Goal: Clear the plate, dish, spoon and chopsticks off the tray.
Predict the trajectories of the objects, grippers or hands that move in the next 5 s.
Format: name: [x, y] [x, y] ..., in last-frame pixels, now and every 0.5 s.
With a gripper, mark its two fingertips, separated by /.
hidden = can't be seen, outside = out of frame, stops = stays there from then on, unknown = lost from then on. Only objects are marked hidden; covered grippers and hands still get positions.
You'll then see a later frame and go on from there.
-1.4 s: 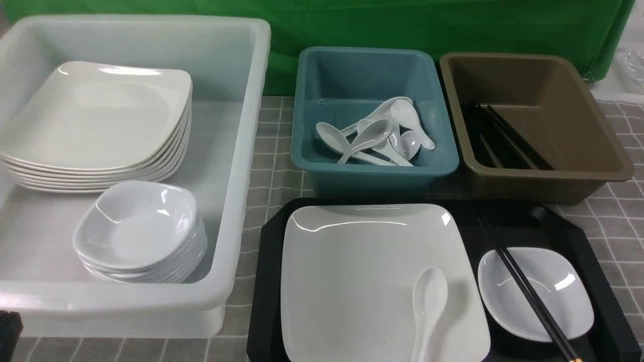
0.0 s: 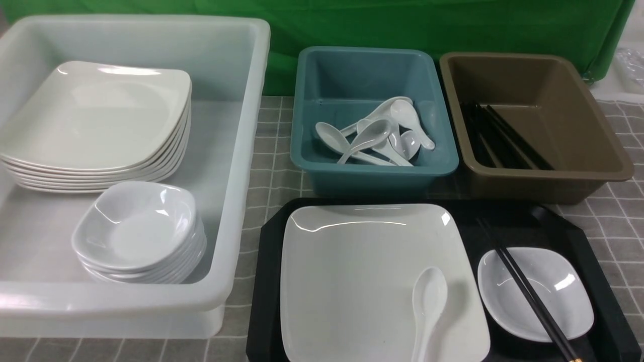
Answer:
black chopsticks: [532, 296] [532, 296] [532, 296] [532, 296] [532, 296] [542, 296] [541, 283] [526, 155] [520, 108] [522, 139] [520, 139]
robot's left gripper: outside [14, 180]/[17, 180] [162, 193]/[164, 194] [178, 184]/[179, 185] [223, 226]/[224, 228] [211, 221]/[212, 223] [209, 224]/[211, 226] [205, 148]/[207, 149] [213, 187]/[215, 190] [203, 195]/[205, 198] [203, 200]/[204, 202]
robot's right gripper: outside outside outside outside [539, 313]/[567, 301] [524, 305]/[551, 298] [539, 307]/[547, 304] [494, 129]/[502, 129] [506, 85]/[526, 89] [533, 80]/[543, 81] [535, 290]/[556, 269]

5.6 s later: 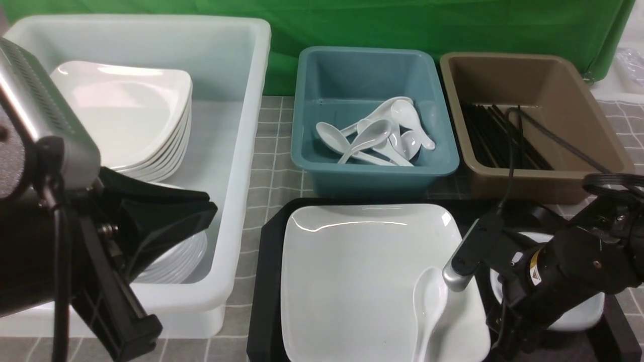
small white dish: [546, 283] [534, 269] [529, 221] [311, 154] [153, 165] [137, 217] [136, 218] [136, 218] hidden [136, 218] [136, 218]
robot's left gripper: [203, 208]/[205, 210] [203, 213]/[205, 215] [195, 209]/[196, 211] outside outside outside outside [135, 253]/[137, 255] [345, 292]/[346, 293] [436, 353]/[445, 361] [407, 332]/[438, 353]
robot's right gripper: [500, 336]/[519, 301] [503, 334]/[519, 305] [527, 300]/[530, 295] [288, 130]/[292, 124] [99, 206]/[102, 200] [112, 246]/[121, 225] [149, 207]/[170, 163] [465, 161]/[474, 153] outside outside outside

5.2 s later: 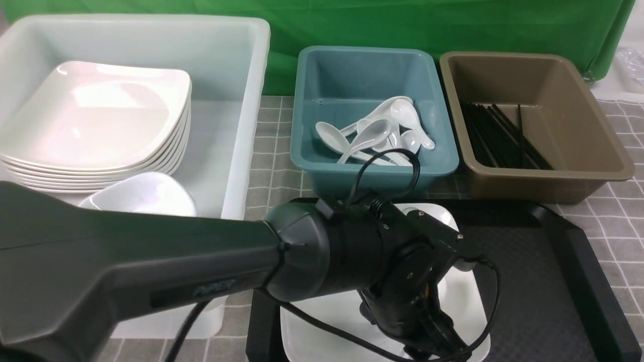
white soup spoon: [428, 316] [419, 285] [377, 72] [368, 139] stops
large white square plate: [381, 287] [381, 287] [381, 287] [381, 287] [381, 287] [382, 286] [382, 286] [383, 285] [383, 277] [392, 289] [405, 291]
robot's left gripper: [403, 328]/[428, 348] [410, 299]/[417, 307] [373, 84]/[382, 90] [335, 70]/[368, 93] [295, 287]/[295, 294] [295, 330]/outside [305, 338]/outside [321, 334]/outside [319, 344]/outside [327, 334]/[326, 345] [332, 353]/[331, 358]

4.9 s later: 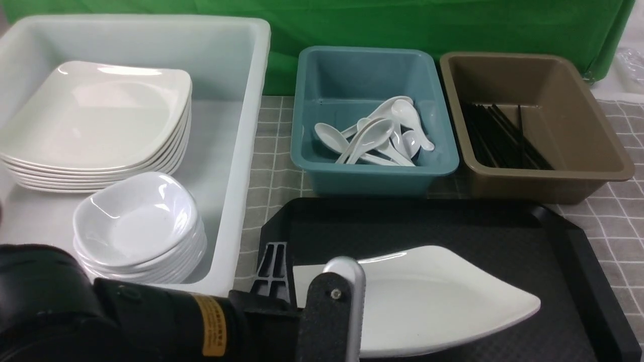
large white square plate: [401, 302] [419, 263] [352, 214] [211, 156] [89, 107] [92, 108] [95, 110] stops
robot's left gripper: [336, 351]/[336, 355] [340, 325]/[339, 329] [293, 161]/[294, 166] [113, 105]/[114, 107] [122, 127]/[124, 129] [128, 144]/[129, 147] [123, 133]/[144, 162] [161, 35]/[178, 43] [84, 125]/[86, 125] [111, 237]/[112, 237] [123, 281]/[124, 281]

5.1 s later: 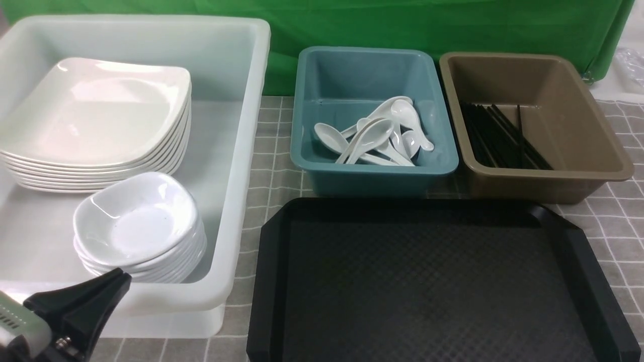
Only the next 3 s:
robot's left gripper: [125, 281]/[127, 282] [127, 282]/[128, 283] [127, 282]/[128, 283] [98, 266]/[99, 267] outside stops

